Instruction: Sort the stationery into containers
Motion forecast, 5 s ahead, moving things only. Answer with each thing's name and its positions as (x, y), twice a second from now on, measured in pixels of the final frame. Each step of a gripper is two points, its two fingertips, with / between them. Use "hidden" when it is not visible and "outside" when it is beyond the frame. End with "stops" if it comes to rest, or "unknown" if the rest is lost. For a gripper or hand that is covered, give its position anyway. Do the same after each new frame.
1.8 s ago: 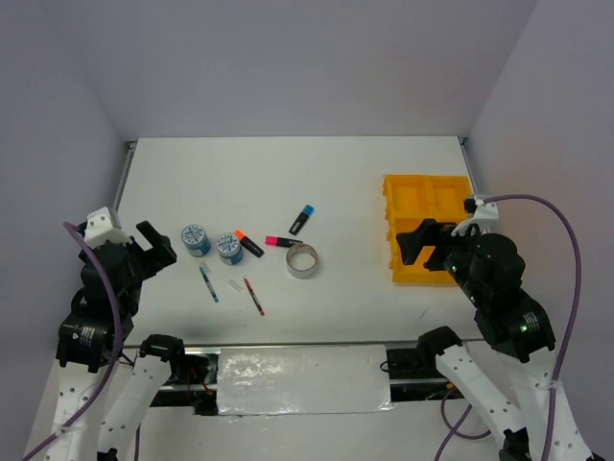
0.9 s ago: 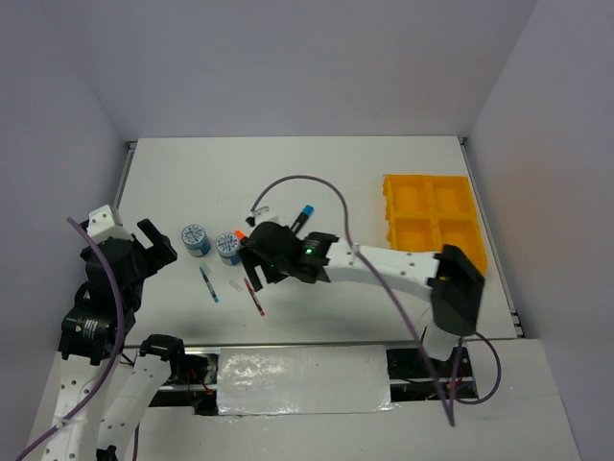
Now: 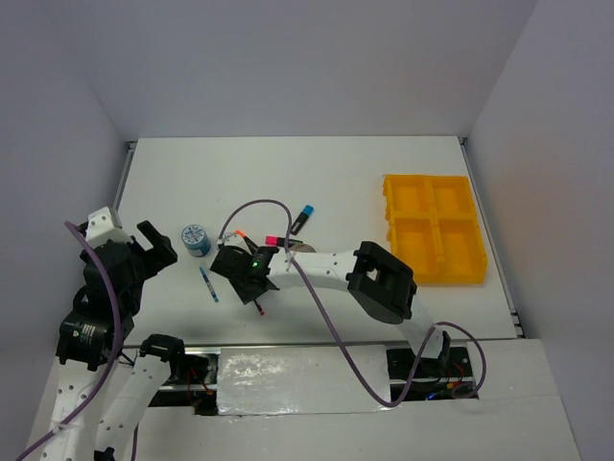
red pen: (254, 297) (256, 296) (257, 295) (272, 292) (300, 281) (318, 280) (324, 283) (325, 283) (325, 284) (324, 285) (310, 297)
robot's left gripper: (131, 253)/(166, 237) (132, 253)/(167, 238) (132, 254)/(167, 238) (139, 253)/(174, 240) (197, 262)/(227, 249) (212, 288)/(239, 268) (222, 283)/(237, 269) (226, 283)/(237, 272) (228, 286)/(237, 278) (231, 283)/(235, 280) (237, 273)/(242, 270)
robot's right gripper: (248, 295)/(259, 289) (253, 298)/(260, 293) (256, 296)/(258, 295) (272, 298)/(274, 297) (297, 274)/(299, 273) (320, 279)/(321, 278) (325, 285)/(326, 284) (326, 285)/(328, 284) (325, 285)/(327, 284) (325, 286)/(327, 285) (316, 294)/(318, 293)

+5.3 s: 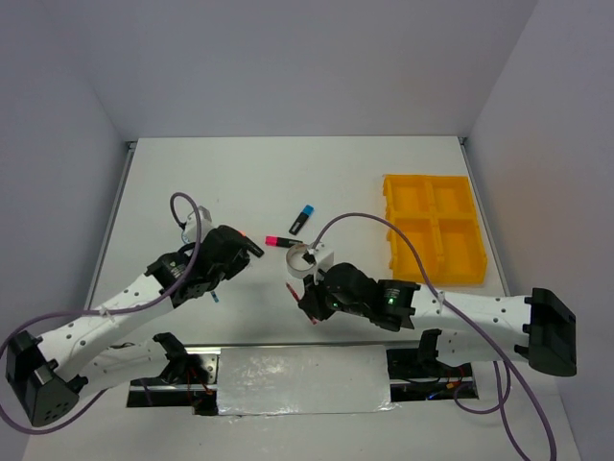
red pen: (301, 303) (281, 305) (289, 293) (289, 290) (288, 287) (287, 285) (287, 283) (288, 280) (287, 275) (288, 269) (287, 262)
clear pen cap: hidden (274, 255) (277, 255) (279, 255) (280, 255) (280, 254) (280, 254) (281, 253) (281, 249) (281, 241) (279, 233)
robot's left gripper: (241, 258)/(245, 254) (267, 246)/(271, 244) (272, 248)/(276, 246) (273, 249)/(277, 247) (274, 248)/(278, 246) (274, 247)/(278, 245) (274, 246)/(278, 244) (276, 245)/(280, 243) (276, 242)/(281, 241) (277, 240)/(282, 239) (274, 245)/(290, 244)
robot's right gripper: (299, 304)/(301, 303) (280, 307)/(281, 306) (288, 293)/(289, 292) (287, 290)/(289, 290) (289, 289)/(290, 288) (285, 286)/(287, 286) (286, 283)/(288, 282) (286, 279)/(288, 278) (286, 273)/(288, 272) (287, 269)/(289, 268) (285, 260)/(287, 259)

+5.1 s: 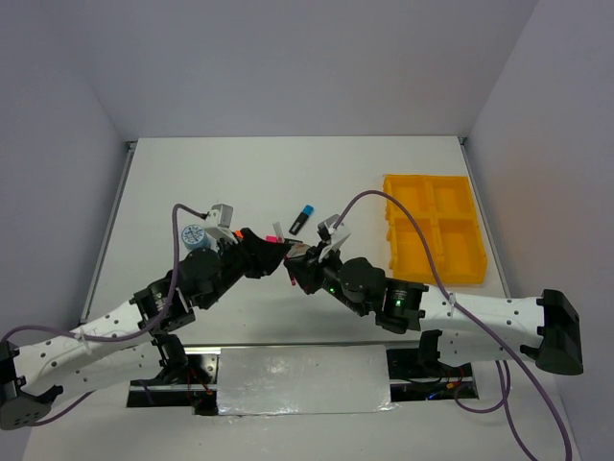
red pen: (287, 260) (286, 261) (286, 263) (293, 266) (296, 270) stops
clear pen cap: (278, 231) (277, 232) (278, 234) (286, 238) (290, 241) (292, 244) stops
robot's left gripper: (275, 245)/(288, 245) (282, 249)/(288, 249) (285, 249)/(288, 250) (294, 255)/(296, 257) (296, 258)/(298, 261) (288, 251)/(305, 269) (281, 229)/(300, 244) (290, 234)/(298, 240) (290, 234)/(301, 243) (290, 240)/(299, 246) (295, 244)/(298, 246)
robot's right gripper: (285, 260)/(287, 259) (284, 262)/(285, 261) (277, 268)/(287, 261) (274, 277)/(283, 268) (281, 275)/(283, 273) (287, 275)/(288, 274) (284, 281)/(286, 279) stops

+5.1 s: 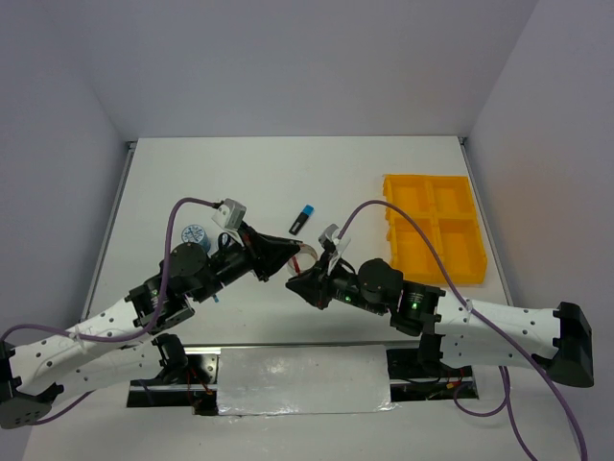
red pen: (298, 275) (300, 264) (300, 254) (302, 256) (305, 258) (307, 259) (302, 267) (297, 274) (299, 278) (305, 278) (309, 276)
clear pen cap: (291, 247) hidden hidden (302, 231) (306, 231) (311, 231) (304, 239) (296, 247) (294, 251) stops
robot's left gripper: (295, 244)/(298, 246) (297, 238)/(299, 240) (301, 223)/(305, 225) (304, 231)/(307, 233) (284, 231)/(311, 244) (291, 239)/(313, 256) (290, 234)/(308, 246) (298, 240)/(302, 243) (297, 243)/(300, 246) (301, 248)/(305, 250) (292, 245)/(295, 246)
robot's right gripper: (286, 281)/(288, 280) (289, 269)/(290, 267) (283, 257)/(284, 255) (289, 267)/(290, 265) (291, 253)/(292, 250) (288, 265)/(289, 262) (283, 281)/(284, 279) (279, 286)/(280, 284) (283, 288)/(284, 286) (293, 285)/(294, 283) (298, 280)/(300, 278)

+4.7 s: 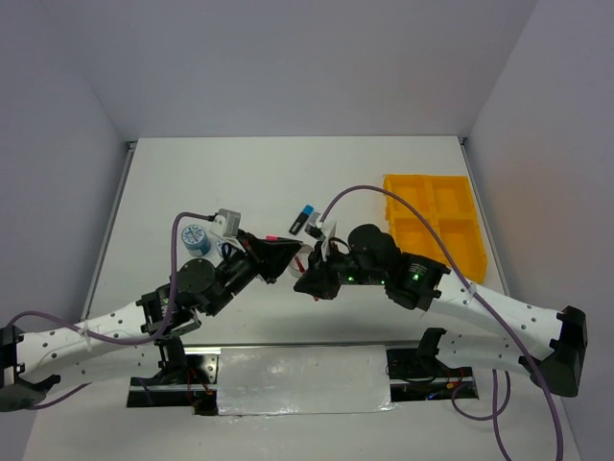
red pen: (306, 278) (311, 274) (312, 271) (311, 268) (305, 264) (322, 248) (398, 230) (410, 242) (409, 245) hidden (398, 248)
clear pen cap: (294, 253) (294, 252) (294, 250) (292, 246) (287, 241) (311, 220) (397, 205) (413, 220) hidden hidden hidden
robot's left gripper: (296, 245)/(299, 247) (294, 246)/(297, 247) (295, 242)/(298, 242) (293, 239)/(296, 239) (287, 240)/(290, 240) (265, 229)/(295, 229) (196, 255)/(229, 253) (183, 265)/(215, 266) (188, 269)/(220, 271) (187, 269)/(219, 271) (180, 281)/(211, 271)
robot's right gripper: (294, 284)/(295, 282) (300, 281)/(301, 279) (299, 274)/(300, 272) (296, 271)/(298, 269) (291, 273)/(292, 271) (285, 257)/(287, 256) (386, 226)/(388, 226) (408, 240)/(411, 241) (409, 247)/(412, 249) (405, 246)/(414, 251) (391, 216)/(419, 225)

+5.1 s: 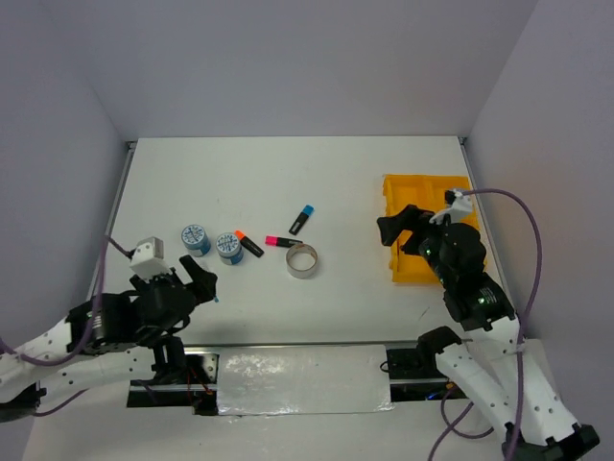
blue pen: (208, 284) (208, 284) (208, 285) (206, 286) (203, 287) (194, 280) (147, 236) (130, 245) (123, 251) stops
robot's left gripper: (182, 286)/(214, 275) (190, 298)/(216, 279) (200, 300)/(221, 286) (197, 297)/(211, 286) (200, 289)/(203, 287) (191, 280)/(194, 278) (146, 237)/(149, 235) (126, 254)/(128, 252) stops
robot's right gripper: (378, 219)/(407, 224) (312, 263)/(343, 254) (318, 262)/(348, 253) (319, 266)/(349, 256) (319, 266)/(348, 256) (307, 271)/(334, 258) (231, 268)/(256, 255) (198, 277)/(215, 265) (193, 269)/(208, 258) (200, 268)/(211, 260) (204, 266)/(208, 263)

